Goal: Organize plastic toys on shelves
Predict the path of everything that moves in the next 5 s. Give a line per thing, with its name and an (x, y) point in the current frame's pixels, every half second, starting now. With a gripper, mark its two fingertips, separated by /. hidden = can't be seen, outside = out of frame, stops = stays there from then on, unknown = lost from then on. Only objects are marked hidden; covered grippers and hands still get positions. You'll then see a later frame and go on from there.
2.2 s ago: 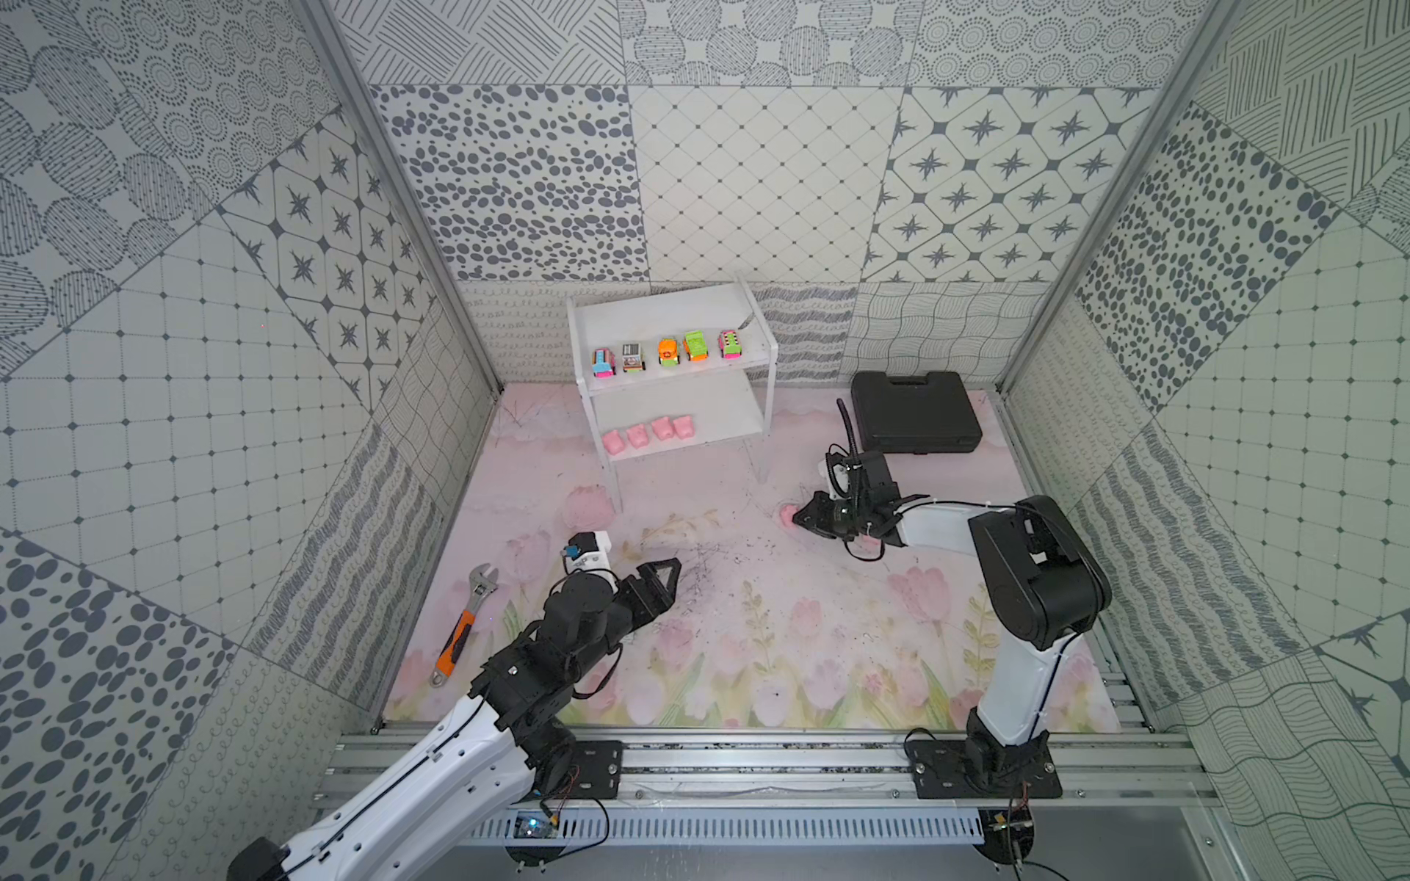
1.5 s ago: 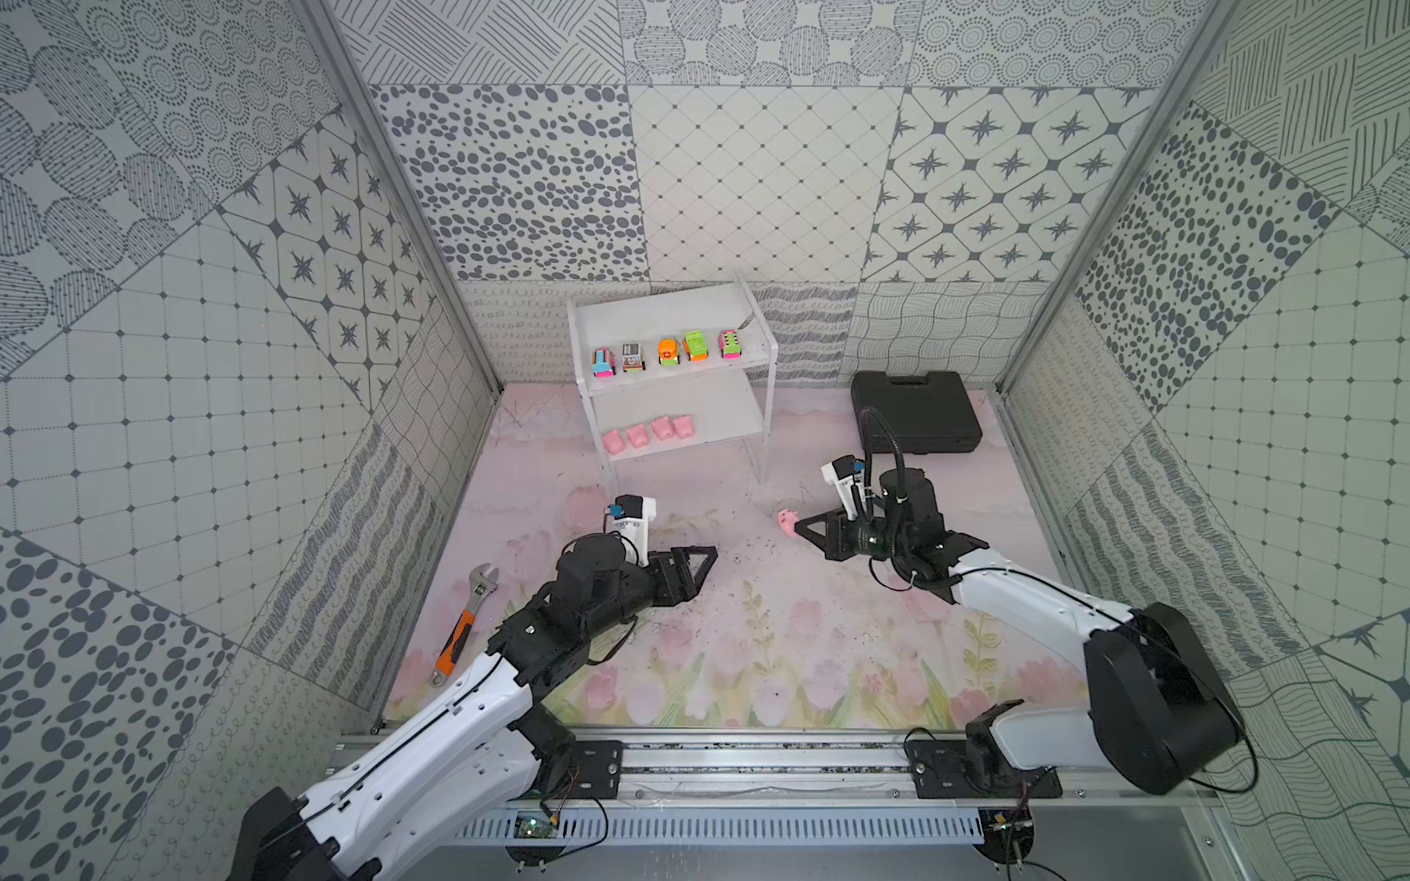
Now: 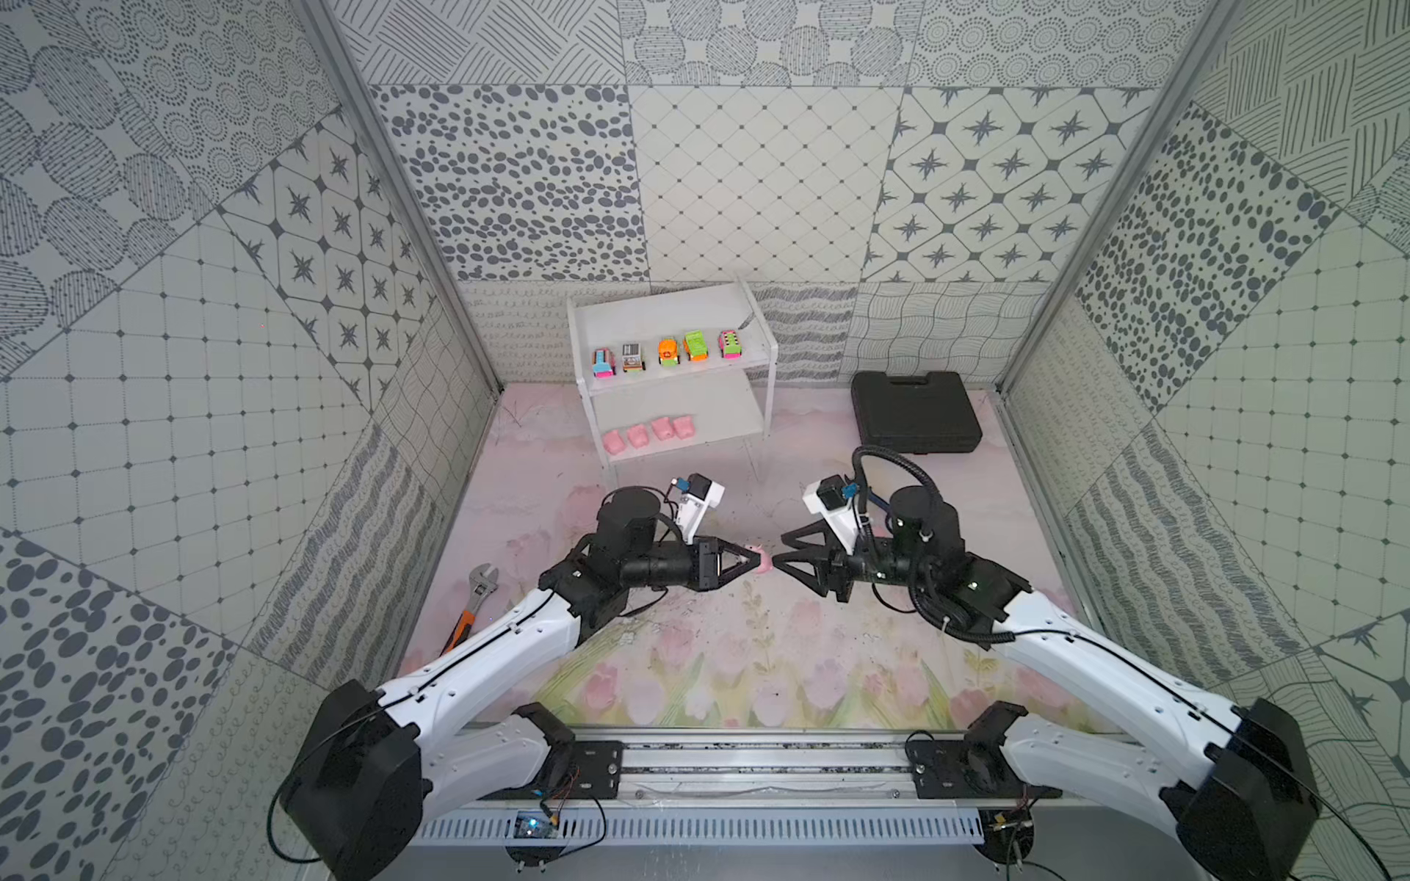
pink toy pig: (762, 557) (762, 513) (767, 507) (767, 504) (767, 501) (750, 479) (728, 452) (707, 426) stops
robot's left gripper: (755, 560)/(759, 561) (757, 516)/(759, 513) (763, 508)/(764, 505) (765, 504)/(765, 501) (765, 504)/(766, 500) (743, 505)/(746, 492) (630, 538)/(650, 518) (572, 572)/(607, 550) (557, 583)/(600, 560) stops
robot's right gripper: (774, 561)/(784, 540) (773, 555)/(782, 519) (771, 530)/(780, 506) (771, 522)/(779, 500) (772, 509)/(774, 504) (771, 510)/(773, 506) (722, 490)/(724, 487) (707, 435)/(711, 433) stops

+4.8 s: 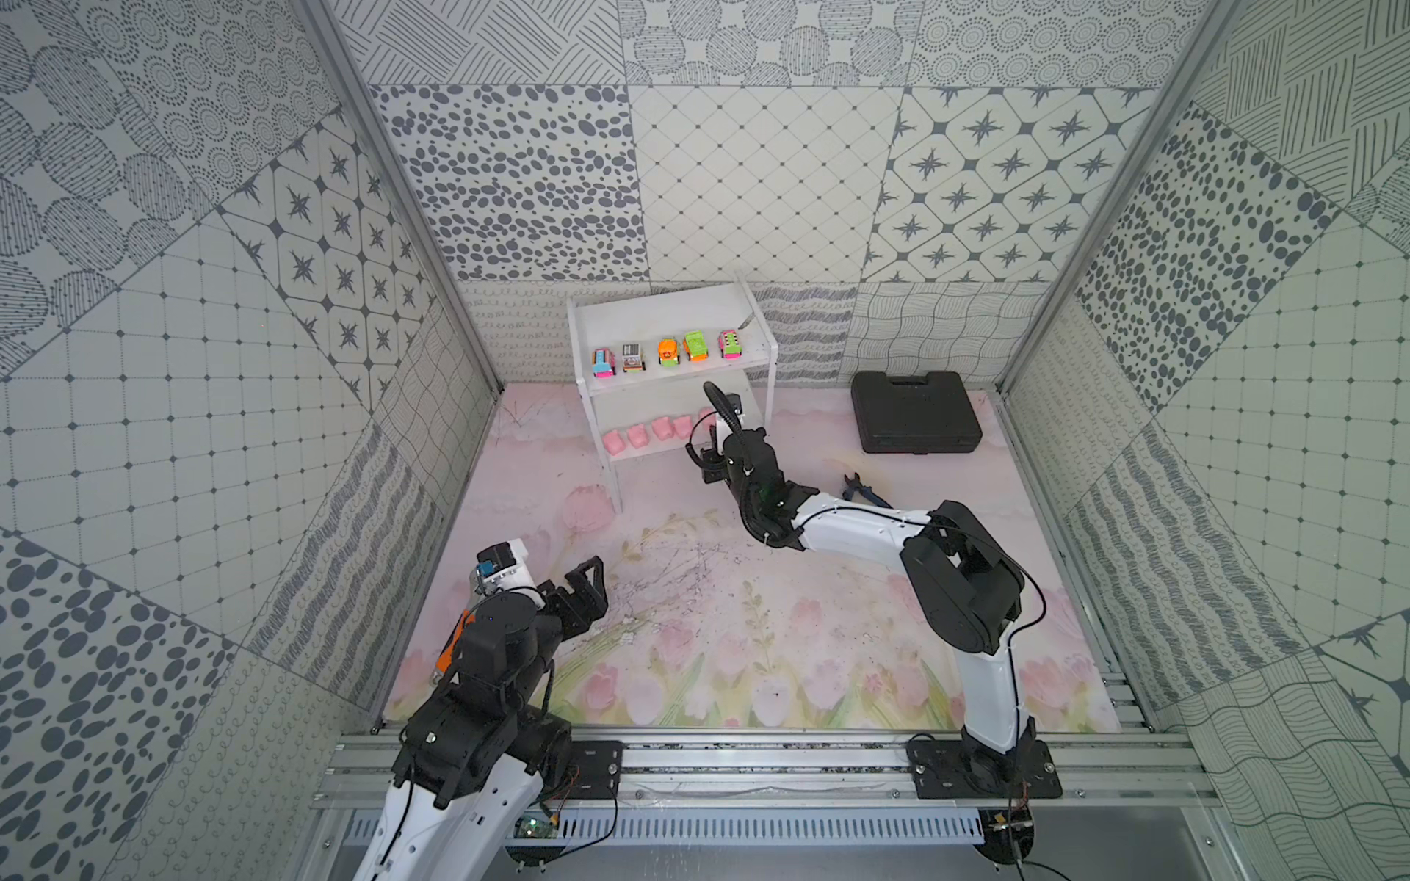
pink toy pig: hidden hidden hidden hidden (873, 533) (873, 533) (872, 533) (871, 533) (859, 532) (831, 541) (779, 587)
robot's left gripper: (553, 583)/(598, 561) (551, 583)/(597, 561) (551, 583)/(597, 560) (598, 581)/(635, 560) (651, 584)/(676, 556) (664, 579)/(683, 551) (657, 588)/(675, 557) (656, 589)/(674, 558) (655, 582)/(674, 553) (682, 549)/(710, 539) (738, 573)/(756, 576)
robot's right gripper: (712, 428)/(716, 427) (705, 430)/(716, 428) (708, 447)/(725, 441) (823, 491)/(847, 487) (899, 554)/(911, 570) (886, 530)/(892, 548) (884, 530)/(888, 547) (878, 530)/(881, 541) (887, 527)/(890, 531) (829, 539)/(832, 539) (779, 590)/(781, 586)

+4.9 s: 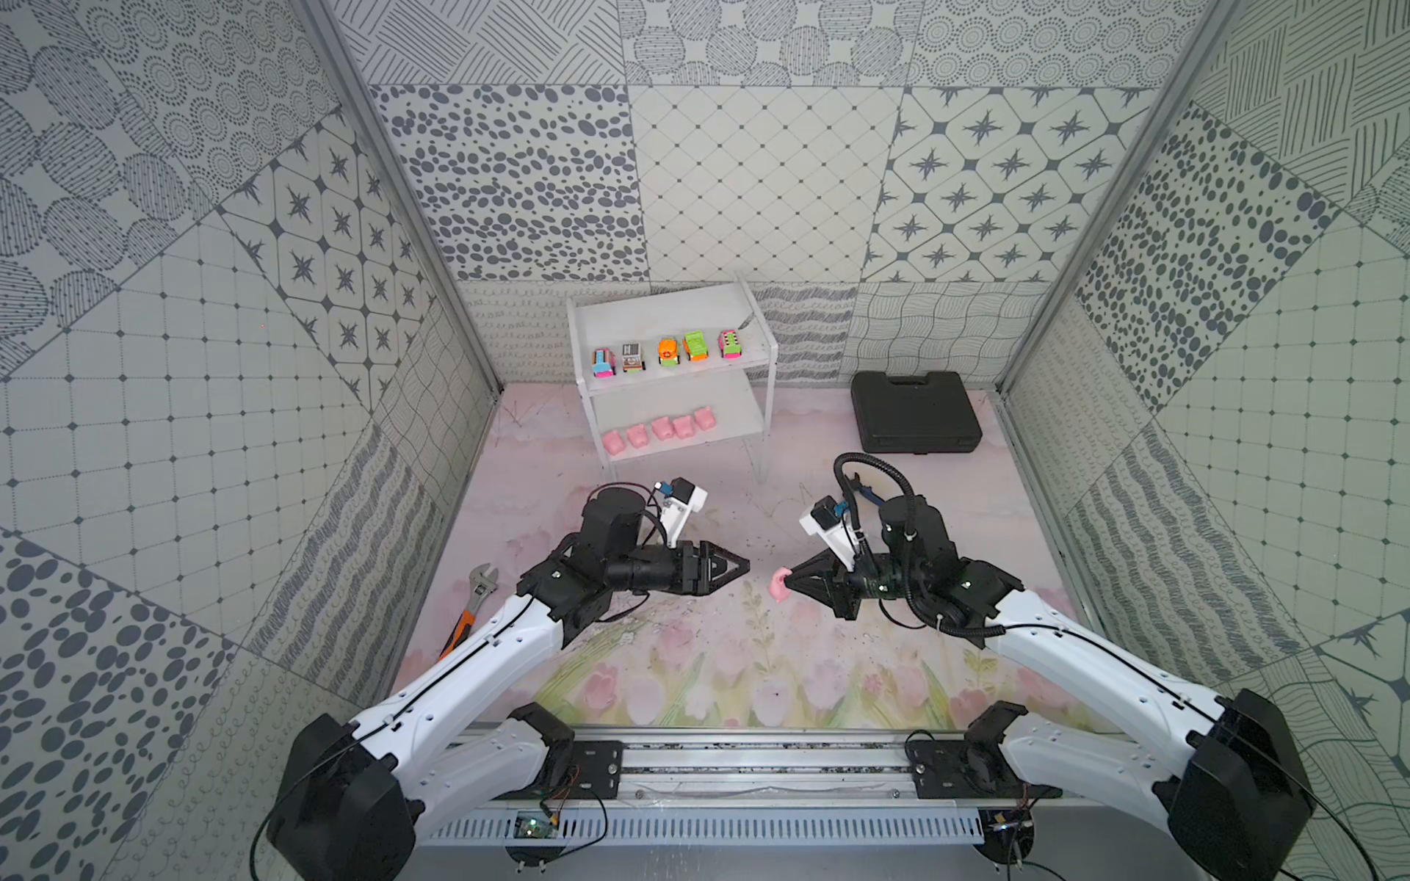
pink toy pig: (782, 581) (767, 608) (767, 617) (765, 621) (749, 589) (729, 549) (709, 509) stops
robot's left gripper: (728, 566)/(749, 568) (765, 591)/(774, 595) (764, 599)/(773, 606) (762, 608)/(767, 611) (758, 606)/(760, 608) (706, 561)/(709, 560) (694, 512)/(694, 510) stops
robot's right gripper: (785, 583)/(787, 579) (772, 604)/(773, 599) (772, 611)/(773, 605) (770, 614)/(771, 609) (768, 612)/(773, 596) (787, 577)/(802, 549) (737, 562)/(753, 527) (720, 531)/(736, 505) (718, 515)/(727, 502) (715, 517)/(726, 501) (721, 517)/(723, 514)

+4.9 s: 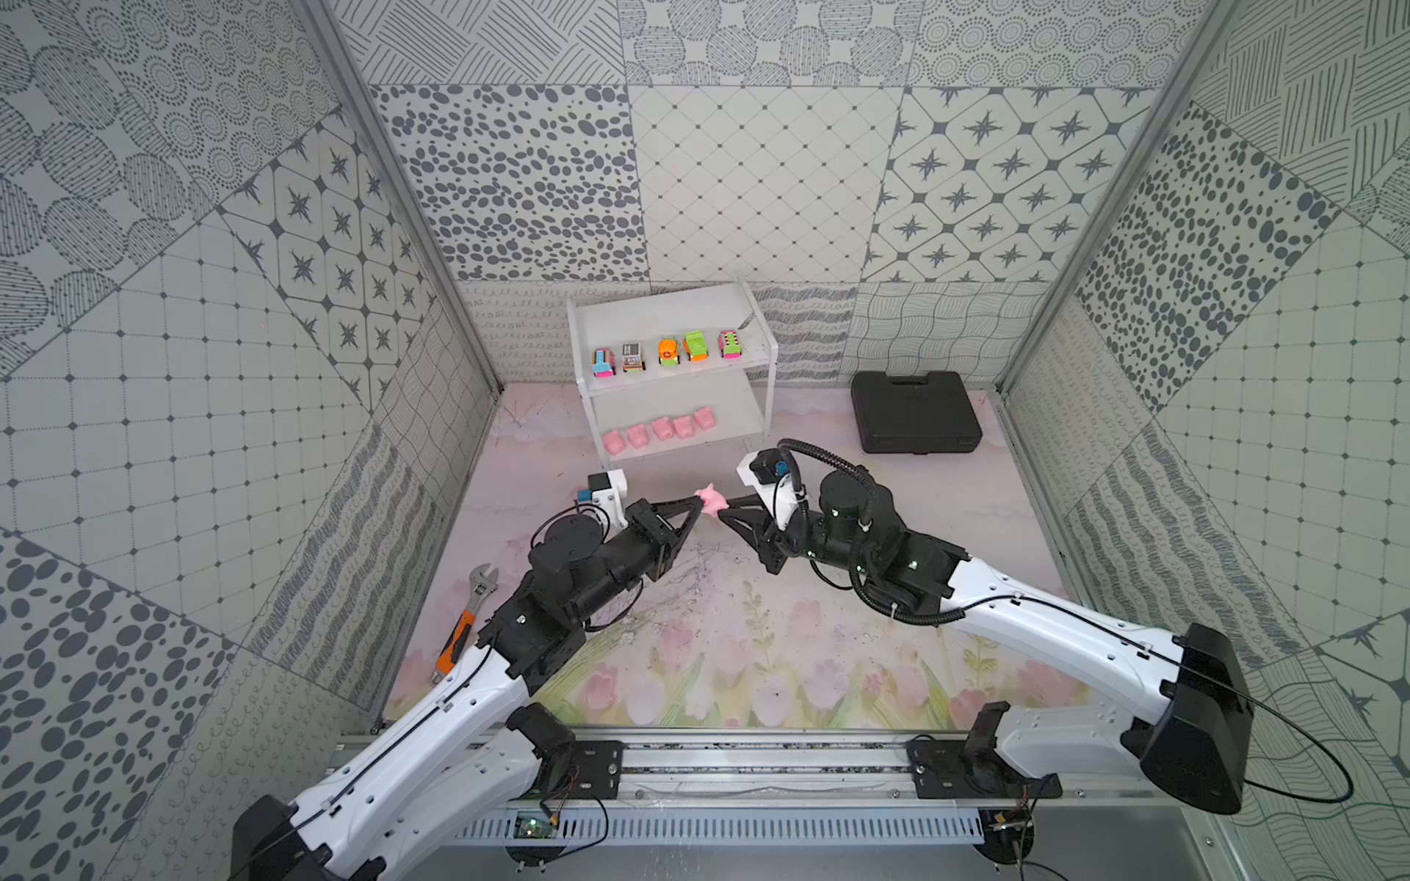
pink toy pig: (712, 500) (727, 513) (736, 529) (754, 527) (769, 525) (765, 504) (735, 454) (732, 428) (733, 416) stops
robot's left gripper: (700, 505)/(701, 502) (716, 515)/(718, 511) (707, 515)/(714, 499) (677, 526)/(686, 509) (664, 535)/(678, 514) (645, 552)/(663, 531) (619, 562)/(643, 543) (597, 565)/(627, 548) stops
robot's right gripper: (718, 516)/(724, 507) (734, 531)/(736, 528) (747, 543)/(749, 540) (764, 541)/(766, 539) (779, 540)/(782, 537) (769, 521)/(772, 518) (741, 465)/(744, 463) (736, 437)/(740, 436) stops

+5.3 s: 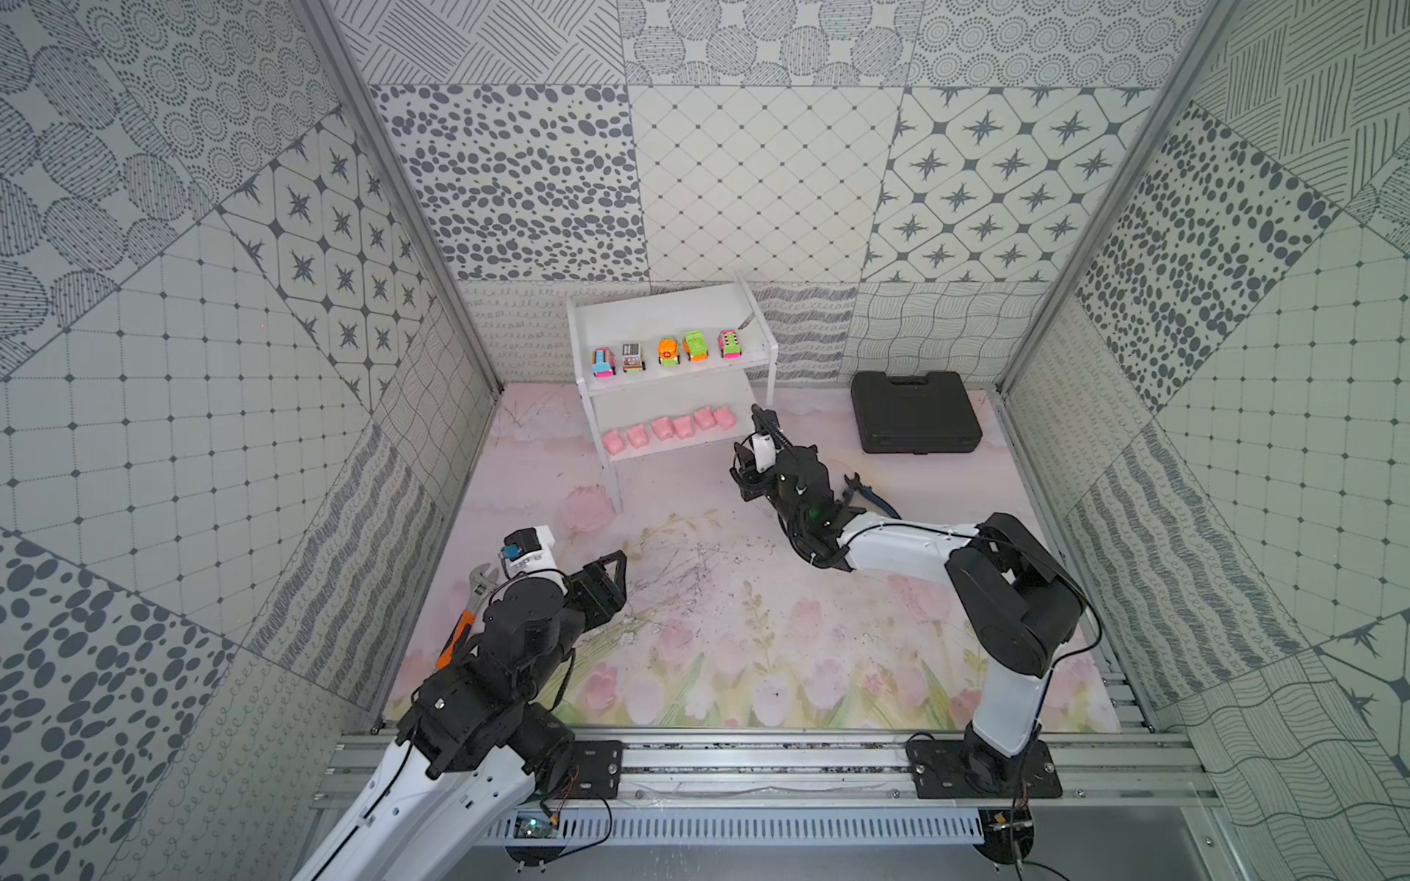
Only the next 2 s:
robot's left gripper: (590, 572)/(623, 555) (588, 573)/(623, 557) (559, 575)/(616, 554) (535, 578)/(594, 558) (535, 572)/(589, 559)
robot's right gripper: (736, 445)/(750, 440) (780, 457)/(794, 452) (931, 469)/(990, 481) (895, 515)/(946, 517) (899, 503)/(950, 505)

